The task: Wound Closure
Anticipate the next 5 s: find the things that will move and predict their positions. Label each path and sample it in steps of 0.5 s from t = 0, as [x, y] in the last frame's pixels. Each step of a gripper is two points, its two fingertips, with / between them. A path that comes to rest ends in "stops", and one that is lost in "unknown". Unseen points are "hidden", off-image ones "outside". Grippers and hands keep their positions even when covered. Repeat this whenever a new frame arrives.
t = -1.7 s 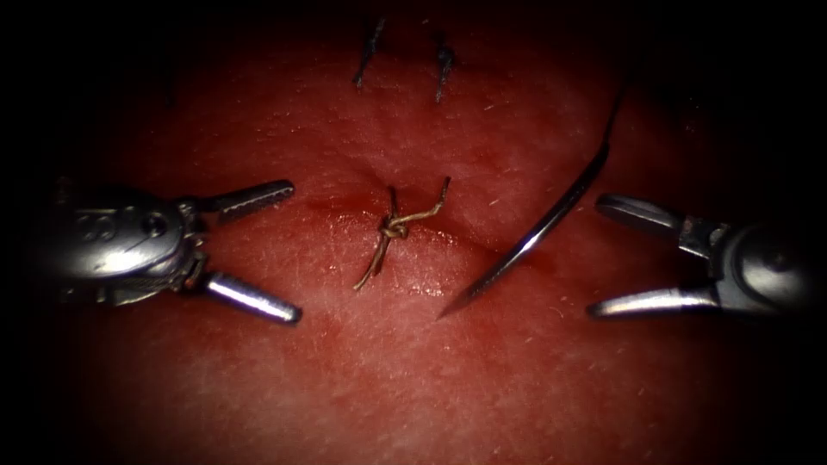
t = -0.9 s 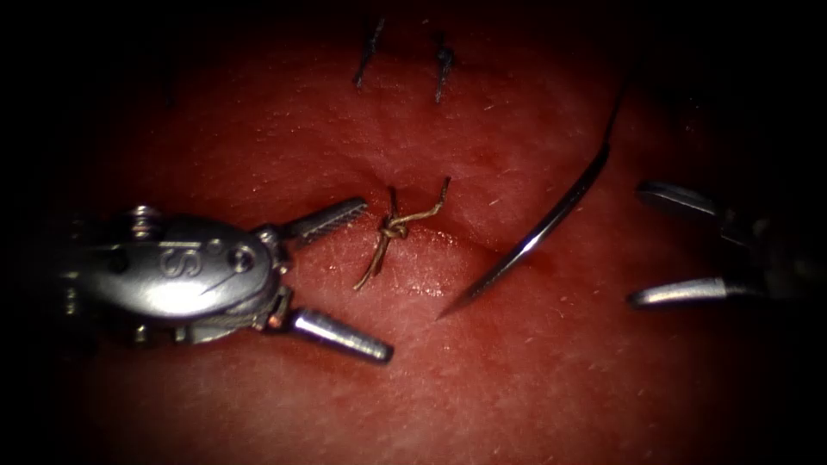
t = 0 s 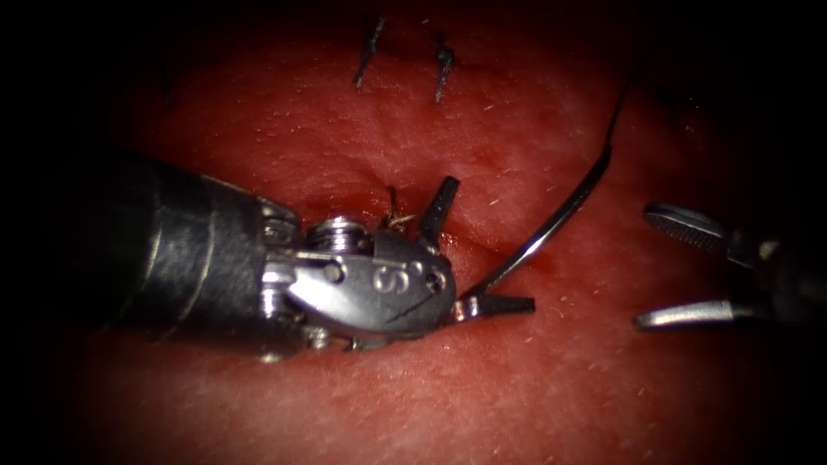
curved suture needle: [535, 239] [490, 204] [444, 169] [419, 158] [409, 168] [402, 180] [402, 192] [410, 163] [410, 141] [399, 146] [392, 159]
suture thread: [622, 98] [616, 93] [610, 88] [615, 100] [623, 119] [629, 132] [638, 137] [647, 129] [656, 127] [658, 138] [642, 143]
left gripper: [452, 180]/[534, 305] [443, 188]/[494, 270] [433, 196]/[454, 236] [424, 208]/[429, 225] [413, 224]/[413, 238] [405, 239]/[401, 255] [408, 250]/[404, 265] [326, 164]/[404, 268] [278, 104]/[410, 268] [323, 126]/[408, 232] [373, 159]/[400, 192]
right gripper: [646, 211]/[636, 322] [654, 196]/[643, 301] [662, 181]/[650, 281] [593, 148]/[584, 242] [528, 109]/[516, 203] [502, 86]/[487, 177] [494, 110]/[487, 169] [505, 94]/[492, 141] [500, 82]/[478, 128] [472, 91]/[447, 142] [482, 75]/[452, 149]

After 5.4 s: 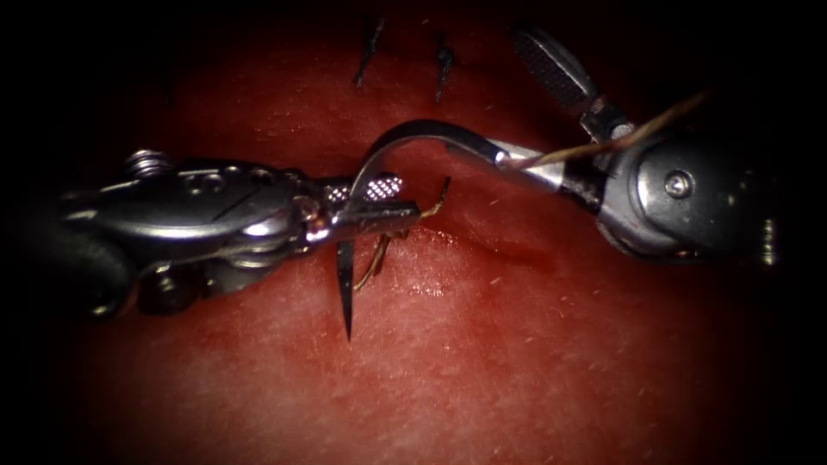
curved suture needle: [388, 176] [372, 216] [402, 256] [429, 269] [500, 242] [571, 216] [600, 192] [565, 172] [530, 152] [513, 155] [500, 164]
suture thread: [618, 141] [586, 96] [633, 171] [658, 216] [695, 214] [733, 211] [751, 222] [739, 255] [726, 288] [695, 308] [660, 325]
left gripper: [402, 185]/[419, 212] [419, 238]/[425, 265] [445, 278]/[450, 298] [456, 282]/[468, 319] [462, 251]/[493, 338] [468, 221]/[517, 358] [467, 215]/[526, 376] [457, 246]/[510, 391] [447, 277]/[494, 406] [442, 281]/[488, 408] [439, 278]/[484, 407]
right gripper: [519, 31]/[481, 147] [470, 93]/[423, 224] [417, 123]/[380, 251] [427, 132]/[394, 255] [508, 124]/[483, 214] [589, 117]/[572, 172] [616, 109]/[604, 144] [563, 101]/[551, 135] [509, 92]/[498, 126] [490, 100]/[478, 133] [479, 111]/[467, 144]

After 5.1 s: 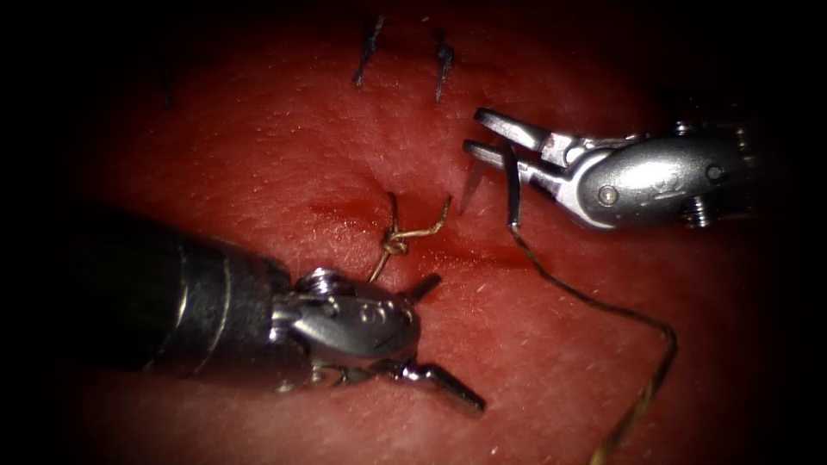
curved suture needle: [498, 165] [479, 206] [469, 261] [482, 252] [510, 213] [508, 189] [488, 190] [469, 191] [458, 185] [457, 218] [459, 232]
suture thread: [653, 328] [589, 365] [517, 406] [567, 387] [629, 347] [594, 286] [564, 184] [534, 82] [512, 34] [502, 48] [525, 62]
left gripper: [438, 278]/[483, 407] [433, 275]/[476, 404] [425, 276]/[468, 404] [432, 280]/[475, 407] [443, 290]/[483, 416] [440, 299]/[476, 422] [436, 299]/[471, 422] [432, 299]/[466, 422] [430, 298]/[465, 422] [426, 300]/[459, 426] [422, 297]/[453, 423]
right gripper: [477, 114]/[465, 146] [457, 155]/[446, 185] [448, 213]/[438, 239] [457, 203]/[446, 233] [483, 164]/[470, 194] [478, 137]/[467, 165] [460, 134]/[450, 158] [442, 132]/[433, 150] [429, 124]/[422, 140] [426, 163]/[419, 179] [440, 156]/[426, 188]

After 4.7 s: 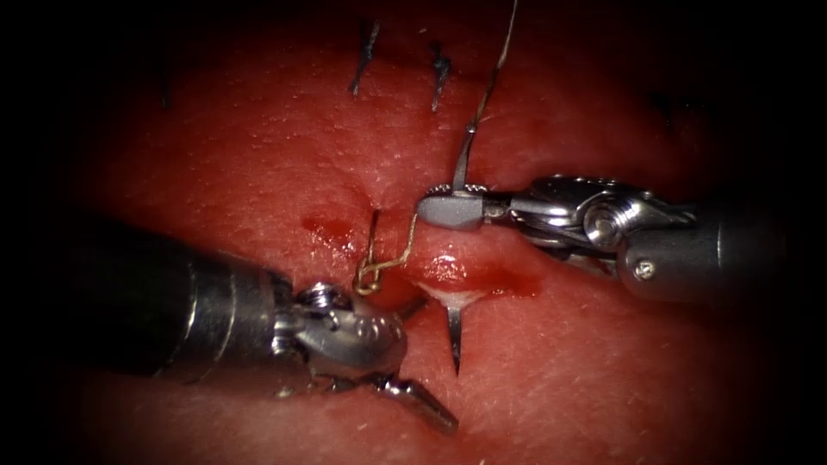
curved suture needle: [457, 243] [460, 225] [463, 217] [465, 204] [451, 297] [454, 293] [457, 288] [460, 298] [462, 316] [473, 348] [501, 292]
suture thread: [500, 61] [541, 63] [539, 54] [518, 39] [513, 90] [511, 87] [509, 83] [498, 86] [481, 95] [474, 136] [452, 132]
left gripper: [424, 301]/[455, 429] [420, 294]/[451, 418] [420, 294]/[451, 418] [415, 294]/[445, 417] [411, 294]/[438, 424] [448, 286]/[452, 410] [484, 277]/[466, 396] [502, 297]/[483, 389] [507, 336]/[502, 386] [522, 381]/[521, 417] [565, 344]/[560, 394]
right gripper: [426, 191]/[419, 208] [448, 132]/[432, 174] [464, 103]/[447, 150] [454, 88]/[445, 107] [439, 181]/[430, 199] [474, 157]/[464, 188] [509, 133]/[498, 176] [523, 140]/[514, 188] [523, 167]/[517, 215] [532, 216]/[528, 243] [553, 240]/[549, 253]

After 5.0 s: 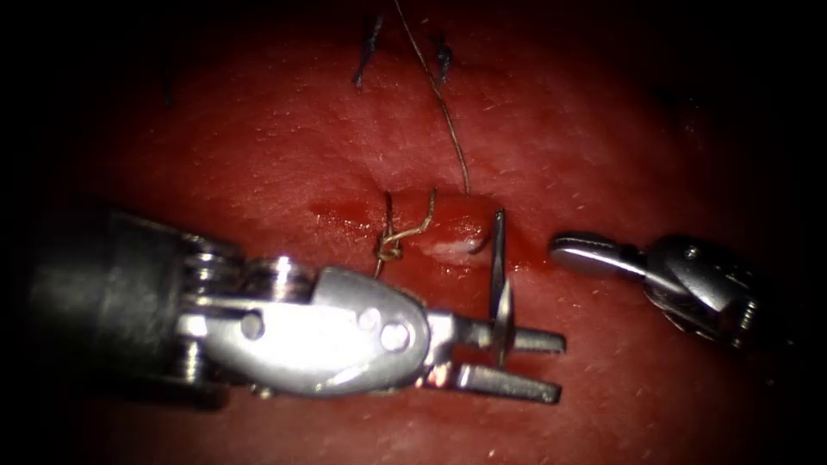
curved suture needle: [501, 292] [548, 174] [522, 232] [529, 245] [534, 255] [535, 261] [531, 274] [555, 252] [557, 235] [548, 235] [538, 208]
suture thread: [452, 132] [473, 129] [469, 145] [470, 148] [470, 150] [470, 150] [468, 150] [479, 160] [482, 159] [481, 158] [477, 150]
left gripper: [565, 344]/[560, 394] [620, 234]/[614, 287] [579, 298]/[570, 337] [587, 310]/[577, 344] [593, 320]/[582, 352] [595, 326]/[584, 358] [587, 335]/[572, 373] [520, 295]/[508, 434] [473, 276]/[471, 318] [466, 252]/[465, 263] [468, 253]/[464, 262]
right gripper: [553, 240]/[549, 253] [594, 251]/[591, 271] [588, 173]/[609, 199] [556, 201]/[571, 226] [524, 226]/[538, 247] [496, 234]/[515, 249] [485, 223]/[494, 233] [522, 180]/[527, 195] [535, 152]/[538, 175] [533, 146]/[533, 173] [533, 119]/[529, 147]

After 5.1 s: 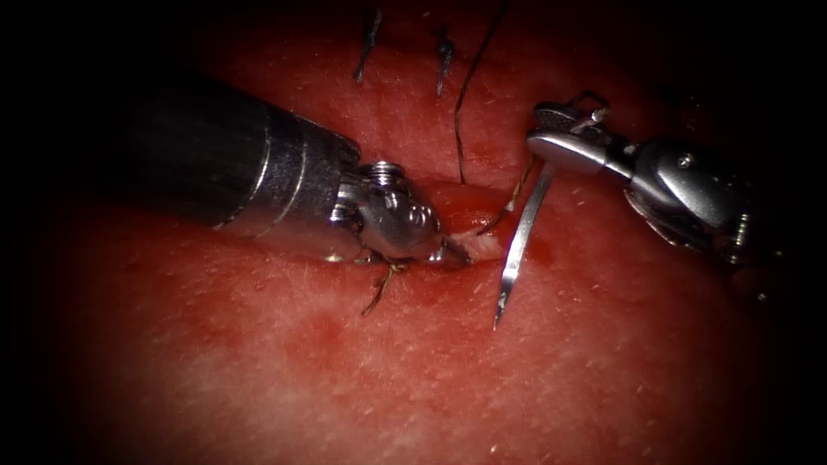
curved suture needle: [536, 201] [513, 181] [509, 181] [498, 197] [483, 212] [485, 222] [486, 225] [483, 218] [482, 213] [480, 211] [472, 211]
suture thread: [476, 149] [472, 145] [474, 146] [481, 148] [487, 146] [487, 151] [489, 152] [494, 145] [496, 141] stops
left gripper: [468, 254]/[464, 264] [459, 265]/[452, 274] [457, 282]/[448, 297] [457, 275]/[448, 307] [457, 271]/[448, 314] [438, 273]/[432, 332] [432, 302]/[428, 378] [450, 360]/[448, 445] [460, 366]/[460, 444] stops
right gripper: [534, 112]/[529, 141] [517, 93]/[505, 121] [503, 89]/[491, 118] [490, 113]/[477, 142] [471, 133]/[458, 161] [473, 150]/[459, 179] [477, 156]/[463, 184] [477, 144]/[464, 169] [475, 133]/[466, 158] [474, 126]/[465, 148] [461, 130]/[452, 151]

